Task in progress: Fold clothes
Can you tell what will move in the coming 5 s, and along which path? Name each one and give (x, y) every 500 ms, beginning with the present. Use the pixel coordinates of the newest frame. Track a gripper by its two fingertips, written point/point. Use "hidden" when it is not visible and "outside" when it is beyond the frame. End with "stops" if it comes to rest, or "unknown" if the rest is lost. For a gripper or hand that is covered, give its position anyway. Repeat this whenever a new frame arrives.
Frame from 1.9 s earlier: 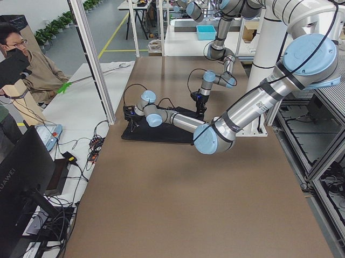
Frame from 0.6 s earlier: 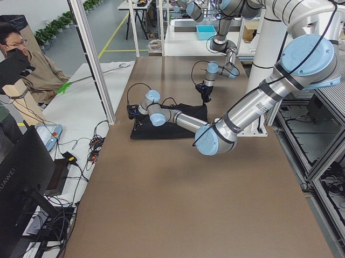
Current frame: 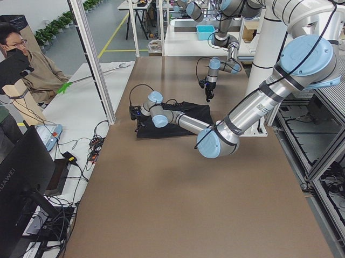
right gripper: (207, 102)/(209, 102) (203, 103)/(205, 103) (198, 105)/(201, 105) (194, 107)/(197, 106) (191, 106)/(194, 105) (188, 105)/(190, 104) (185, 107)/(188, 106) (183, 109)/(186, 108) (180, 106)/(182, 105) (176, 102)/(179, 101) (168, 101)/(171, 100)

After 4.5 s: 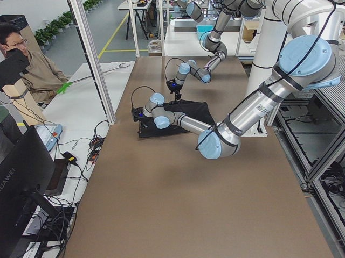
left gripper: (139, 133)/(147, 127) (139, 132)/(147, 126) (139, 131)/(147, 125) (140, 131)/(148, 125) (141, 131)/(148, 125) (142, 128)/(149, 122) (143, 128)/(150, 122) (143, 128)/(150, 123) (144, 128)/(151, 122) (145, 128)/(152, 122) (147, 128)/(154, 122)
right gripper: (176, 102)/(179, 101) (168, 101)/(171, 100) (160, 99)/(164, 99) (156, 101)/(159, 100) (153, 103)/(156, 103) (159, 94)/(163, 95) (177, 97)/(181, 97) (194, 101)/(199, 99) (197, 103)/(202, 101) (199, 104)/(202, 103) (201, 105)/(204, 104)

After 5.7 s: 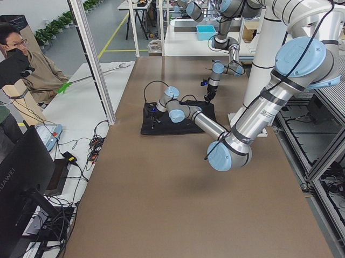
black garment: (180, 118) (183, 118) (183, 118) (183, 118) (183, 118) (181, 117) (177, 117) (171, 118) (166, 118) (162, 120) (161, 120)
left gripper: (153, 128)/(160, 123) (191, 131)/(197, 126) (204, 132)/(209, 127) (211, 132)/(215, 129) (219, 133)/(222, 130) (214, 126)/(216, 124) (203, 118)/(205, 116) (178, 116)/(180, 114) (158, 118)/(160, 117) (144, 126)/(146, 125) (137, 130)/(140, 127)
right gripper: (206, 104)/(209, 104) (211, 104)/(213, 103) (212, 104)/(214, 103) (212, 104)/(214, 103) (212, 104)/(214, 103) (209, 100)/(211, 100) (203, 96)/(205, 95) (185, 93)/(187, 93) (169, 93)/(172, 92) (159, 95)/(161, 95) (154, 95)/(157, 95)

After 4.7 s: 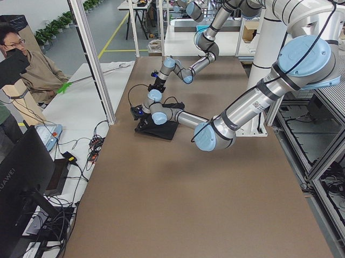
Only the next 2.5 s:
left gripper: (137, 130)/(139, 128) (136, 131)/(142, 126) (133, 147)/(137, 144) (130, 182)/(132, 182) (132, 209)/(134, 209) (136, 228)/(138, 229)
right gripper: (154, 96)/(156, 96) (154, 94)/(158, 94) (157, 83)/(161, 82) (161, 64)/(164, 63) (165, 52)/(167, 52) (168, 44)/(170, 43)

